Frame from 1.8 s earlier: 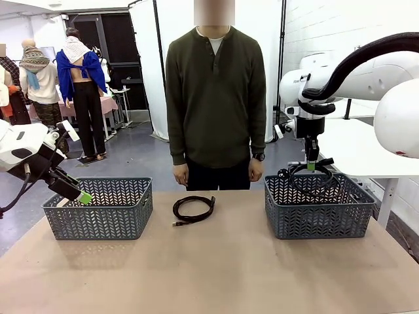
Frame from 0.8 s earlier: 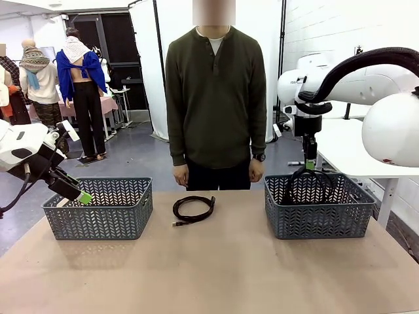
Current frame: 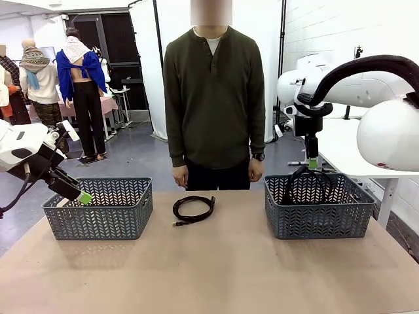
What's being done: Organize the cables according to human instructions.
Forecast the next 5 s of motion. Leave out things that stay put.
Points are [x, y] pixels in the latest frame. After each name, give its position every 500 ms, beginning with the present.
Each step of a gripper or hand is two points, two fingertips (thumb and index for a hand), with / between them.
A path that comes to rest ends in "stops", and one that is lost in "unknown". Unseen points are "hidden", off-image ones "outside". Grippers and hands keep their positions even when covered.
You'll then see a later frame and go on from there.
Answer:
hand on the left: [186, 183]/[185, 187] [185, 183]/[185, 187] [186, 183]/[185, 187] [186, 183]/[185, 187] [187, 183]/[186, 187] [188, 183]/[186, 187] [188, 182]/[187, 186] [191, 181]/[190, 186] [196, 180]/[194, 184] [200, 178]/[199, 182] [201, 178]/[200, 182]
hand on the right: [249, 177]/[251, 181] [249, 177]/[251, 181] [249, 177]/[251, 181] [250, 177]/[252, 181] [251, 177]/[252, 181] [251, 177]/[252, 181] [252, 178]/[253, 181] [256, 177]/[260, 181] [264, 176]/[272, 179] [272, 174]/[284, 177] [276, 173]/[290, 176]
robot's right gripper: [311, 159]/[313, 168] [308, 158]/[311, 167] [309, 158]/[311, 167] [295, 142]/[294, 152] [268, 149]/[264, 161] [255, 160]/[250, 173] stops

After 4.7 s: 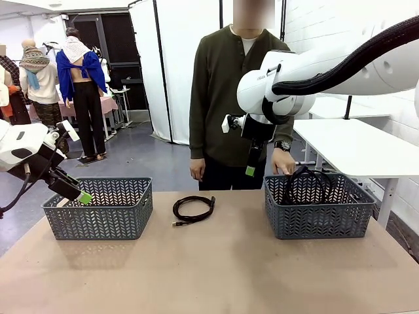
hand on the left: [202, 177]/[201, 181] [201, 179]/[200, 183] [199, 180]/[198, 185] [190, 183]/[189, 187] [178, 183]/[177, 187] [183, 183]/[183, 186] stops
robot's right gripper: [254, 161]/[249, 174] [254, 161]/[249, 174] [254, 161]/[249, 174] [240, 160]/[239, 174] [215, 170]/[224, 184] [211, 176]/[224, 189] [211, 175]/[223, 188] [210, 179]/[222, 192] [208, 189]/[223, 202] [206, 200]/[221, 213] [205, 203]/[220, 215]

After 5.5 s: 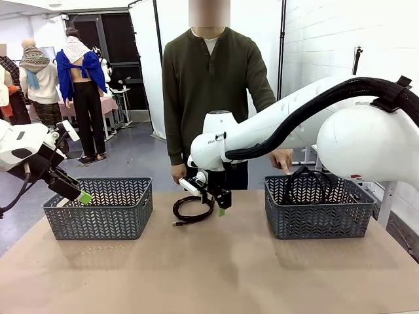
coiled black USB cable: [194, 209] [194, 209] [194, 209] [194, 209] [194, 209] [196, 210] [199, 210] [205, 207] [204, 203] [205, 183] [233, 164]
hand on the right: [278, 167]/[289, 175] [278, 167]/[289, 175] [278, 167]/[289, 175] [278, 167]/[289, 175] [278, 167]/[289, 175] [278, 167]/[289, 175] [278, 167]/[289, 175] [278, 167]/[289, 175] [277, 167]/[287, 174] [271, 166]/[281, 173] [250, 173]/[254, 177]
robot's right gripper: [204, 203]/[220, 215] [205, 205]/[220, 217] [205, 207]/[219, 219] [205, 207]/[220, 219] [208, 210]/[222, 221] [209, 212]/[224, 222] [214, 214]/[222, 219] [217, 215]/[219, 217] [215, 213]/[217, 215] [219, 192]/[221, 194] [240, 173]/[241, 175]

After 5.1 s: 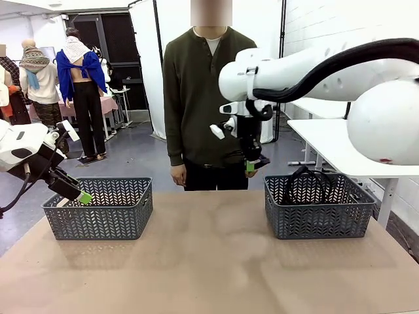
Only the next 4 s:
coiled black USB cable: [238, 160] [255, 159] [262, 160] [263, 159] [291, 162] [312, 171] [312, 179] [310, 186] [310, 186]
robot's right gripper: [247, 171]/[248, 172] [271, 168]/[272, 169] [272, 169]/[273, 171] [273, 168]/[274, 170] [303, 173]/[304, 174] [322, 182]/[323, 184] [324, 188]/[325, 189] [321, 186]/[329, 192] [318, 179]/[331, 188]

